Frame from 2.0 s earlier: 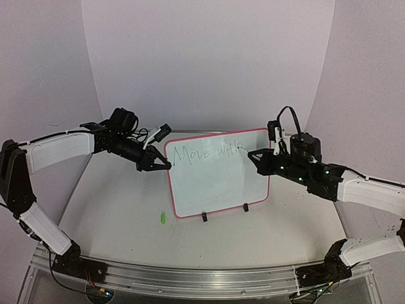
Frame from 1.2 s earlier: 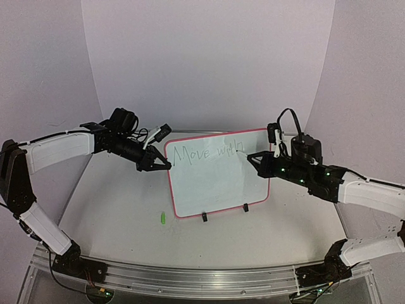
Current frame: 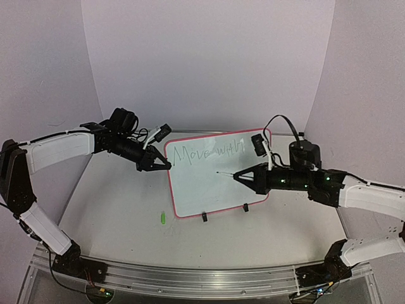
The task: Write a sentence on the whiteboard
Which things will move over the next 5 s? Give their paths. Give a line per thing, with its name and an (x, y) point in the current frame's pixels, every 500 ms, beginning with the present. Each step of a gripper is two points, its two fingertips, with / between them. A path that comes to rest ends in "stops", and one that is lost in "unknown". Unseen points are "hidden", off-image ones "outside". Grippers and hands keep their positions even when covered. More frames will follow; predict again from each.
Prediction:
white marker pen: (235, 175) (201, 187) (196, 188) (191, 189) (188, 188) (188, 183) (189, 183) (191, 182) (192, 183) (190, 187) (191, 184)
right gripper: (234, 174)/(234, 178) (200, 186)/(199, 189) (195, 187)/(195, 190) (190, 188)/(190, 191) (188, 187)/(187, 190) (187, 183)/(187, 186) (189, 182)/(188, 185) (190, 181)/(189, 184) (191, 181)/(190, 185) (189, 186)/(188, 190) (190, 182)/(189, 186)

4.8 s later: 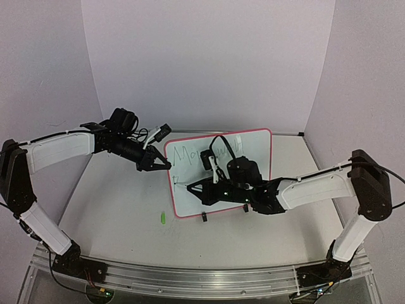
white marker pen: (188, 187) (196, 177) (198, 183) (198, 184) (196, 185) (196, 188) (197, 188) (197, 183) (199, 186) stops
right gripper: (187, 186)/(187, 189) (195, 176)/(194, 180) (197, 181)/(196, 185) (196, 183)/(196, 186) (194, 183)/(194, 186) (195, 186)/(194, 190) (196, 187)/(196, 191) (197, 182)/(196, 186) (198, 185)/(198, 188) stops

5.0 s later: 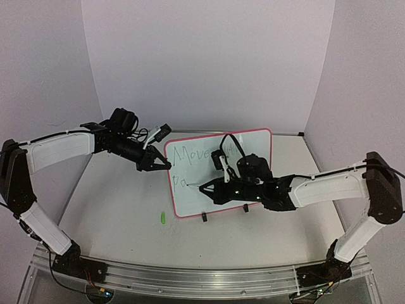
white marker pen: (200, 187) (204, 180) (204, 182) (202, 183) (204, 185) (205, 189) (203, 188) (206, 183) (208, 181) (207, 184) (209, 185)
right gripper: (199, 186)/(199, 190) (203, 179)/(202, 182) (203, 180)/(202, 184) (201, 182)/(201, 185) (204, 184)/(203, 187) (204, 188)/(204, 191) (202, 187)/(201, 191) (205, 182)/(204, 185) (207, 179)/(206, 182) (206, 182)/(205, 186) (209, 184)/(208, 187)

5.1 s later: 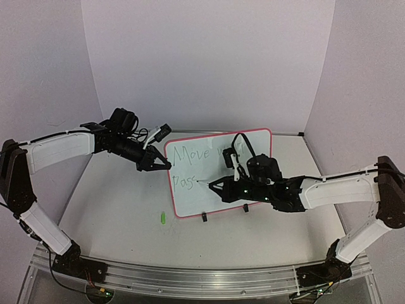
white marker pen: (209, 185) (213, 181) (216, 176) (215, 179) (216, 184) (216, 183) (215, 175) (215, 177) (218, 178) stops
right gripper: (209, 184)/(208, 187) (212, 179)/(211, 183) (214, 175)/(214, 178) (214, 178)/(213, 182) (214, 183)/(214, 186) (215, 182)/(215, 186) (214, 174)/(213, 178) (214, 175)/(214, 179) (217, 177)/(216, 181) stops

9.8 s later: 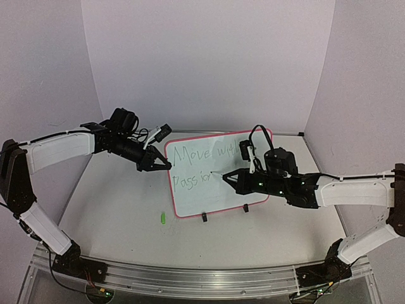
white marker pen: (224, 176) (226, 176) (227, 178) (227, 182) (231, 182) (238, 178) (240, 177) (239, 174) (239, 178) (239, 181) (238, 176)
right gripper: (223, 175)/(223, 179) (225, 174)/(225, 178) (226, 177)/(226, 181) (226, 181)/(226, 185) (230, 180)/(230, 184) (236, 176)/(236, 180) (239, 176)/(238, 179) (238, 173)/(237, 176) (238, 177)/(237, 180) (237, 179)/(237, 182) (237, 175)/(237, 179)

